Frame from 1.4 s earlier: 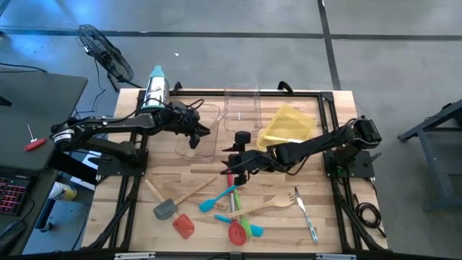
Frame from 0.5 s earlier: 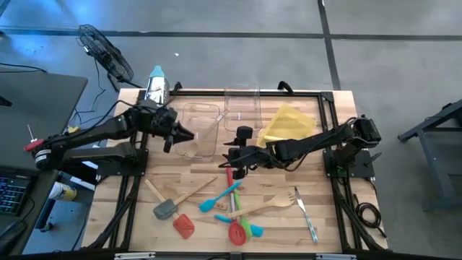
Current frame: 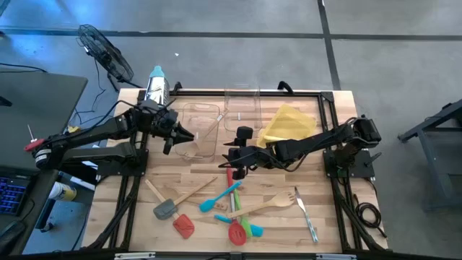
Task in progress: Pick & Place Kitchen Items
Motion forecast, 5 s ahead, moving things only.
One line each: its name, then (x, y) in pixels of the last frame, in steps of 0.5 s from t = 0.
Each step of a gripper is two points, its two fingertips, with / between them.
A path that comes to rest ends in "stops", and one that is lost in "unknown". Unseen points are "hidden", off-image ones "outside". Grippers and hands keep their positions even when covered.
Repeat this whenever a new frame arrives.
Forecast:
robot's left gripper: (194, 136)/(194, 138) (194, 138)/(193, 140) (197, 137)/(196, 146) (196, 142)/(195, 152) (189, 171)/(186, 179) (178, 187)/(180, 194) (172, 190)/(177, 200) (175, 195)/(181, 205) (174, 198)/(180, 207) stops
robot's right gripper: (223, 153)/(224, 144) (223, 152)/(224, 143) (223, 153)/(224, 144) (223, 153)/(224, 144) (222, 156)/(223, 147) (221, 161)/(221, 152) (220, 168)/(219, 158) (220, 175)/(218, 166) stops

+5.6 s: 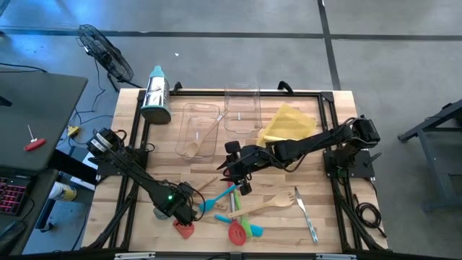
gray spatula with wooden handle: (181, 199) (181, 199) (180, 201) (179, 201) (180, 201) (179, 201) (175, 194) (188, 172) (201, 154) (211, 141) (216, 130)
robot's left gripper: (174, 199)/(180, 208) (176, 199)/(182, 208) (174, 200)/(180, 209) (175, 199)/(181, 208) (178, 201)/(179, 204) (178, 202)/(179, 204) (173, 196)/(175, 199) (183, 171)/(185, 174) (198, 155)/(200, 157) (204, 136)/(206, 138) (210, 125)/(212, 127)
robot's right gripper: (220, 179)/(217, 169) (220, 179)/(217, 169) (220, 179)/(217, 169) (220, 179)/(217, 169) (220, 179)/(217, 169) (220, 180)/(217, 171) (220, 176)/(218, 166) (235, 169)/(234, 158) (232, 150)/(235, 140) (233, 152)/(235, 143) (228, 148)/(231, 138)

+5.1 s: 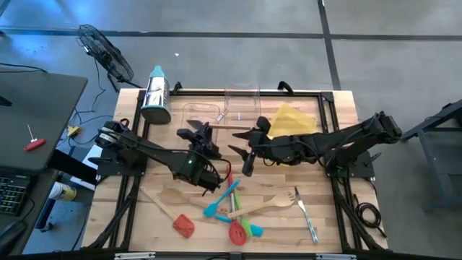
gray spatula with wooden handle: (215, 126) (215, 126) (214, 126) (214, 126) (215, 127) (228, 119) (243, 110) (248, 100) (243, 108) stops
robot's right gripper: (229, 144)/(233, 134) (232, 134)/(237, 125) (229, 133)/(234, 124) (228, 133)/(233, 124) (229, 131)/(230, 130) (230, 131)/(230, 131) (247, 117)/(247, 116) (253, 108)/(253, 108) (247, 113)/(247, 113) stops

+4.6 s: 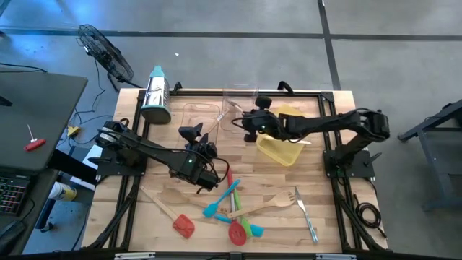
gray spatula with wooden handle: (241, 110) (244, 109) (244, 108) (245, 108) (245, 110) (243, 111) (243, 112) (243, 115) (245, 118) stops
robot's left gripper: (202, 124)/(207, 133) (202, 123)/(207, 132) (202, 123)/(207, 132) (202, 124)/(207, 133) (202, 124)/(207, 133) (202, 125)/(207, 134) (202, 125)/(207, 134) (202, 125)/(207, 135) (202, 125)/(207, 135) (201, 128)/(206, 137) (198, 136)/(201, 146)
robot's right gripper: (243, 113)/(243, 113) (244, 111)/(244, 111) (245, 111)/(245, 110) (246, 110)/(246, 109) (246, 110)/(246, 109) (243, 117)/(244, 114) (242, 122)/(243, 116) (239, 128)/(242, 116) (238, 131)/(241, 119) (234, 139)/(237, 126) (253, 181)/(249, 166)

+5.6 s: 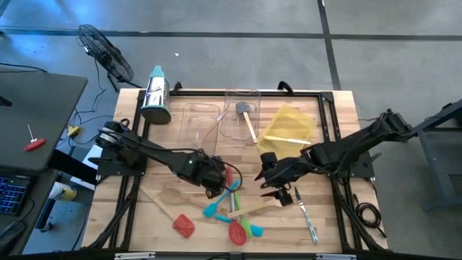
small blue silicone spoon: (219, 201) (219, 201) (219, 201) (219, 201) (219, 201) (219, 199) (219, 196) (220, 195) (225, 194) (232, 192) (240, 190)
wooden spoon: (188, 200) (188, 200) (188, 200) (188, 200) (188, 200) (189, 196) (189, 192) (190, 189) stops
robot's left gripper: (212, 167)/(217, 179) (217, 179)/(223, 189) (218, 185)/(224, 195) (220, 193)/(226, 204) (221, 193)/(226, 203) (221, 193)/(224, 199) (222, 196)/(222, 197) (224, 196)/(224, 197) (226, 191)/(226, 191) (244, 178)/(244, 178) (247, 185)/(247, 186)
robot's right gripper: (260, 196)/(255, 181) (270, 214)/(263, 199) (276, 224)/(270, 208) (268, 226)/(263, 211) (267, 227)/(261, 211) (267, 227)/(262, 211) (267, 227)/(261, 211) (267, 227)/(261, 211) (270, 222)/(266, 207) (260, 194)/(262, 182) (252, 194)/(254, 181)

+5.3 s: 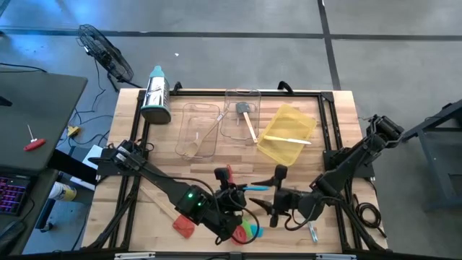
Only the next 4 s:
small blue silicone spoon: (245, 188) (244, 191) (246, 192) (250, 189) (256, 183) (259, 144) (250, 119) (249, 113) (248, 108)
robot's left gripper: (247, 185)/(247, 186) (247, 186)/(247, 187) (247, 189)/(247, 190) (245, 185)/(246, 191) (234, 179)/(236, 186) (219, 170)/(220, 177) (203, 168)/(205, 174) (198, 172)/(200, 178) (197, 171)/(199, 177)
robot's right gripper: (249, 198)/(251, 184) (249, 200)/(250, 188) (249, 198)/(249, 197) (250, 197)/(250, 196) (261, 185)/(261, 184) (265, 141)/(265, 140) (249, 119)/(249, 118) (247, 105)/(248, 105) (247, 103)/(248, 103)

